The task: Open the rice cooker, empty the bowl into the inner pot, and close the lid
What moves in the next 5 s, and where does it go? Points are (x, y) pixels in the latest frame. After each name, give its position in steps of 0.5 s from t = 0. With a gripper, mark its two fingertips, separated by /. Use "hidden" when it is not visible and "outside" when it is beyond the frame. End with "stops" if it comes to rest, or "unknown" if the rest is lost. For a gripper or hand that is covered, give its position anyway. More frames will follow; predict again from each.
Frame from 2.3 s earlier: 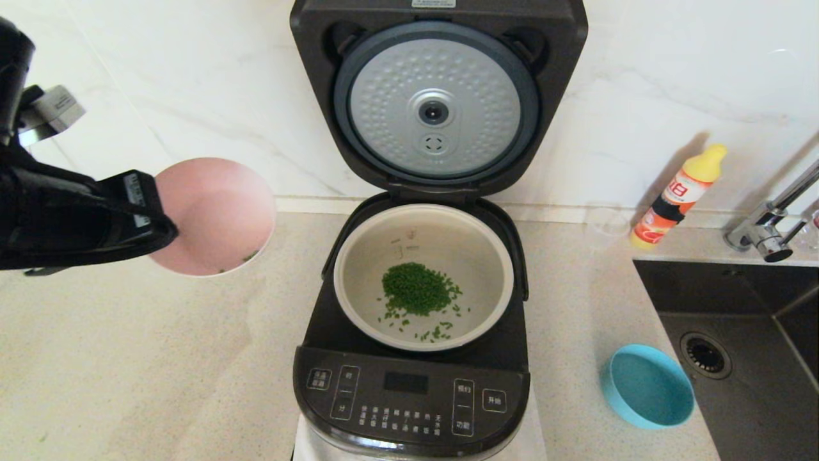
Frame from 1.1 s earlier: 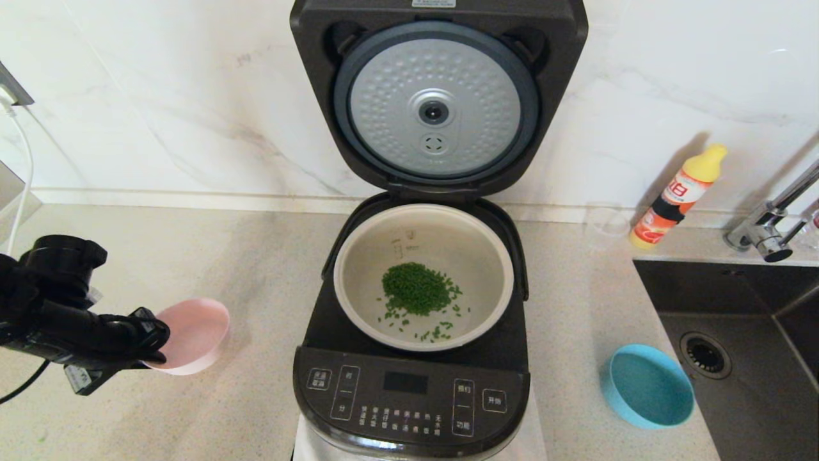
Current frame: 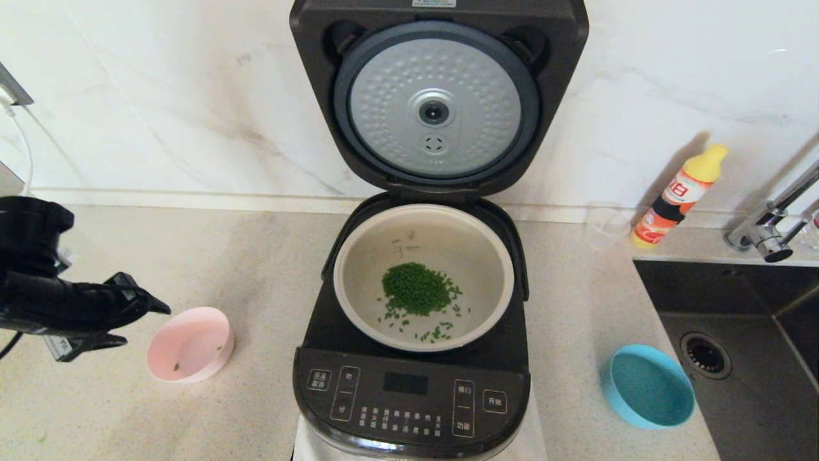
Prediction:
robot's left gripper: (130, 343)/(167, 313) (141, 239)/(142, 238) (98, 263)/(98, 263) outside outside stops
robot's right gripper: outside outside outside outside outside outside outside (816, 398)/(818, 397) (710, 411)/(759, 409) (679, 420)/(746, 423) (676, 414)/(712, 417)

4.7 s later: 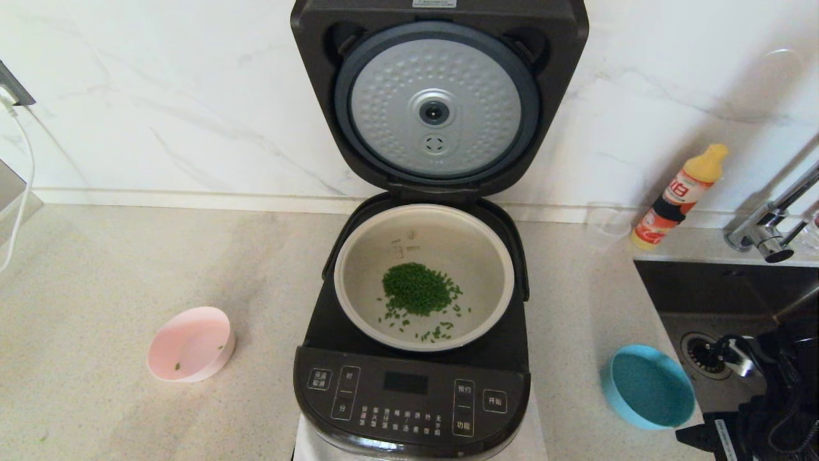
blue bowl: (648, 387) (646, 383) (646, 383) (646, 383) (641, 380) (636, 376) (635, 374) (644, 357) (655, 318) (635, 275) (583, 263)
robot's right gripper: (677, 418)/(736, 420) (691, 415)/(692, 415) (691, 411)/(725, 415) (652, 369)/(710, 381) (631, 358)/(692, 373) (658, 367)/(669, 370) (664, 367)/(666, 367) (674, 352)/(676, 352) (689, 309)/(691, 309) (671, 260)/(672, 260) (609, 243)/(611, 243)

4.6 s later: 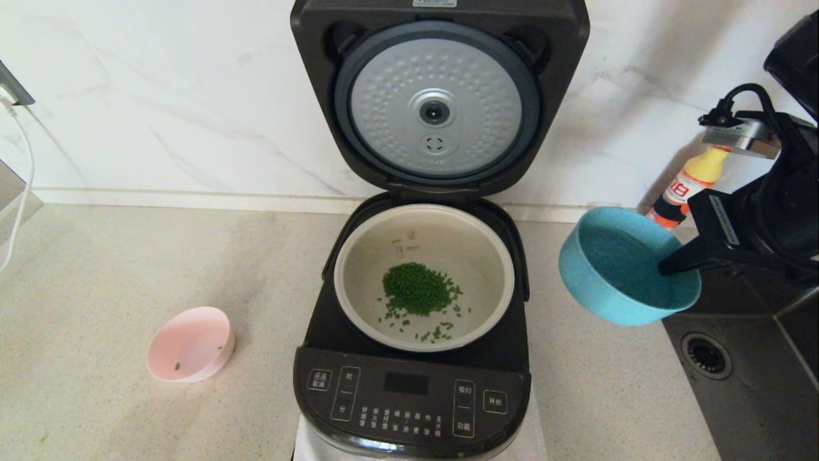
blue bowl: (630, 266) (571, 263) (513, 259) (470, 259) (443, 257) (429, 244) (422, 231) (427, 216) (436, 198) stops
robot's right gripper: (663, 252)/(665, 252) (598, 243)/(600, 244) (547, 241)/(549, 241) (502, 236)/(504, 237) (476, 243)/(478, 243) (461, 235)/(463, 235) (460, 214)/(461, 214) (469, 204)/(471, 205) (483, 176)/(484, 176) (485, 163)/(486, 163) (479, 173)/(481, 173)

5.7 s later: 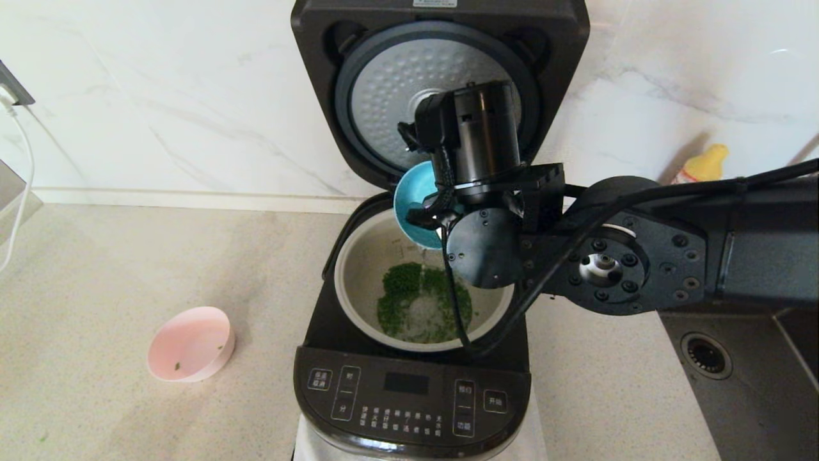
blue bowl: (438, 205) (441, 219) (436, 224) (438, 200) (428, 181) (419, 173) (420, 173) (425, 178) (430, 175) (435, 166) (448, 159)
robot's right gripper: (479, 171)/(480, 170) (478, 182)/(480, 181) (476, 181)/(477, 180) (482, 157)/(483, 156) (473, 133)/(475, 132) (465, 125)/(467, 125) (467, 132)/(469, 132) (473, 150)/(475, 149) (472, 161)/(474, 161) (475, 153)/(476, 153) (497, 121)/(499, 120)

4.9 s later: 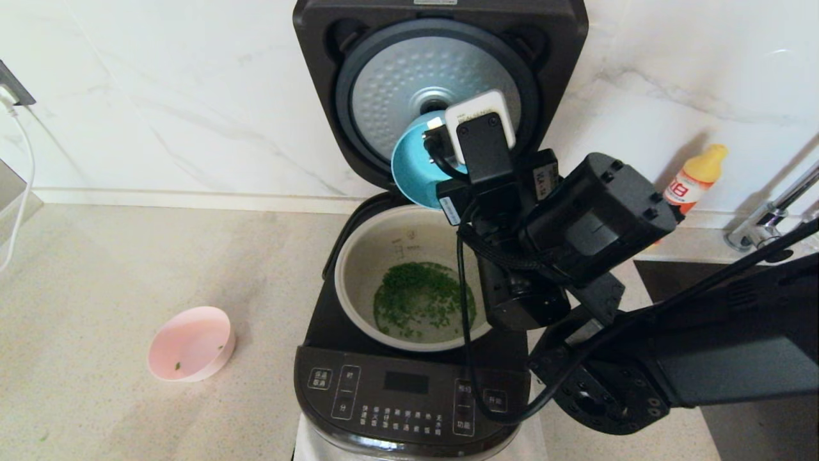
blue bowl: (439, 160) (474, 156) (543, 173) (657, 222) (667, 319) (670, 407) (660, 434) (642, 436) (629, 435) stops
robot's right gripper: (490, 127)/(492, 127) (525, 112)/(528, 112) (605, 121)/(608, 120) (726, 165)/(729, 163) (711, 272)/(714, 271) (702, 374)/(703, 374) (697, 413)/(698, 413) (674, 429)/(676, 429) (644, 419)/(669, 420) (685, 342)/(711, 344) outside

